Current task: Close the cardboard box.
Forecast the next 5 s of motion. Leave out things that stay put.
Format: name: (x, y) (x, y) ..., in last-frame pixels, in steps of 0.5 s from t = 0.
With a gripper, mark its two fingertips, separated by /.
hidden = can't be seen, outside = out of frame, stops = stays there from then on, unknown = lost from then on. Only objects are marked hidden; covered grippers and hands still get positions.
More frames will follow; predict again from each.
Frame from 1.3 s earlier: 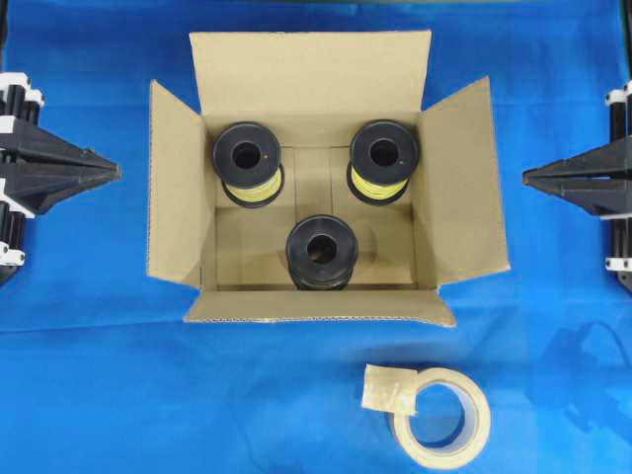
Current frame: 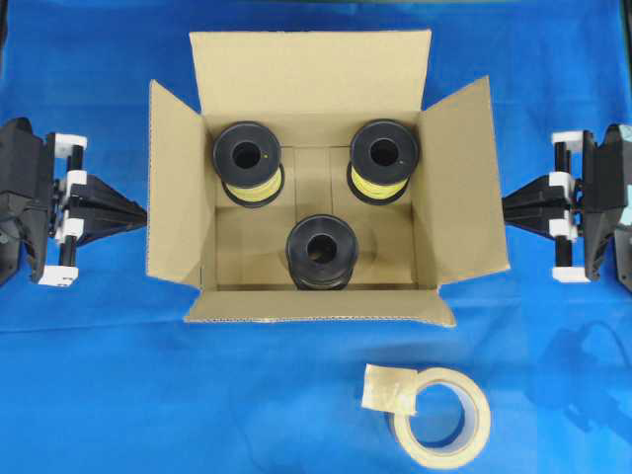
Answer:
cardboard box: (324, 181) (322, 180) (319, 179) (317, 179) (317, 178) (317, 176) (317, 174) stops
robot's left gripper: (147, 218)/(147, 222) (189, 211)/(189, 215) (244, 183)/(244, 187) (264, 180)/(264, 184) (279, 189)/(280, 193) (327, 125)/(327, 128) (351, 94)/(352, 98) (354, 110)/(355, 113) (351, 112)/(352, 115) stops
robot's right gripper: (489, 217)/(489, 210) (444, 204)/(444, 197) (370, 199)/(371, 191) (353, 198)/(354, 191) (351, 203)/(352, 196) (350, 205)/(351, 198) (349, 207)/(350, 200) (350, 208)/(350, 200) (372, 233)/(371, 224) (433, 404)/(429, 394) (413, 363)/(410, 354)

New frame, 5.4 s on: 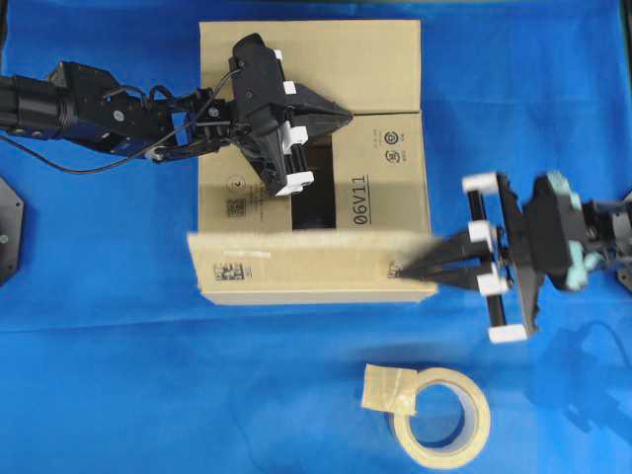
cardboard box: (315, 164) (315, 164) (315, 164) (315, 164) (315, 164) (315, 164) (316, 190) (317, 206) stops
robot's left gripper: (350, 120)/(351, 124) (350, 123)/(351, 127) (350, 120)/(351, 124) (342, 32)/(343, 36) outside (316, 4)/(318, 8) (306, 43)/(307, 48) (284, 125)/(285, 129) (267, 173)/(267, 176) (263, 185)/(264, 189) (261, 186)/(261, 190)
robot's right gripper: (407, 277)/(406, 269) (396, 240)/(396, 233) (395, 240)/(396, 233) (395, 240)/(395, 233) (393, 238)/(394, 231) (393, 237)/(394, 230) (392, 229)/(392, 221) (391, 224)/(391, 217) (393, 220)/(394, 213) (389, 205)/(390, 198) (390, 197)/(392, 190)

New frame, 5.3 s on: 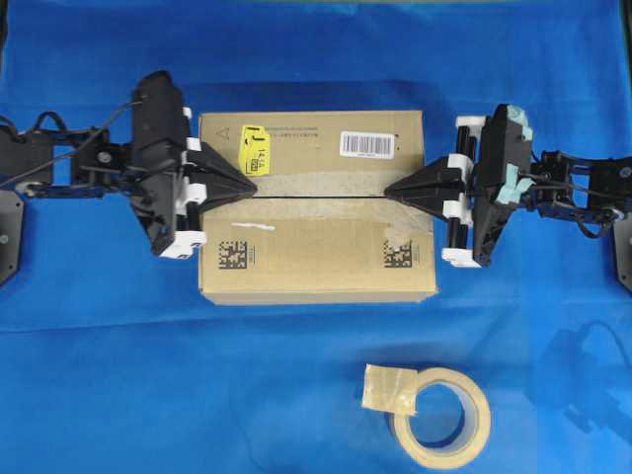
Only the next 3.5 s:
robot's left gripper: (251, 188)/(252, 192) (228, 191)/(229, 194) (226, 197)/(226, 200) (231, 201)/(231, 205) stops

